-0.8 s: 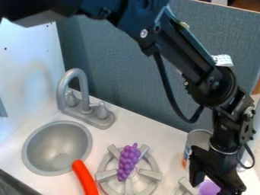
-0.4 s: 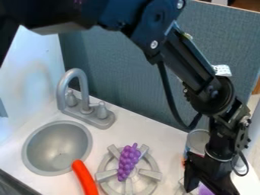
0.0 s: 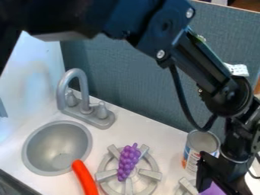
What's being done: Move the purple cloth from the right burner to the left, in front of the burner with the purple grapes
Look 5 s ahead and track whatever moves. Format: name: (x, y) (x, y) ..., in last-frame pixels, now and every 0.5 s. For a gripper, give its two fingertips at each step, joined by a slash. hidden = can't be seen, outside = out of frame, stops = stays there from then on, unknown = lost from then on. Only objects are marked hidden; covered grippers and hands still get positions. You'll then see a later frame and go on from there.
purple cloth: (212, 193) (212, 193) (211, 193) (209, 193) (206, 193) hidden (155, 193) (155, 193) (154, 193) hidden hidden
black robot gripper: (199, 192)/(231, 193) (202, 193)/(230, 193) (204, 193)/(230, 193) outside outside outside (155, 193)/(162, 193) outside outside outside (133, 193)/(163, 193)

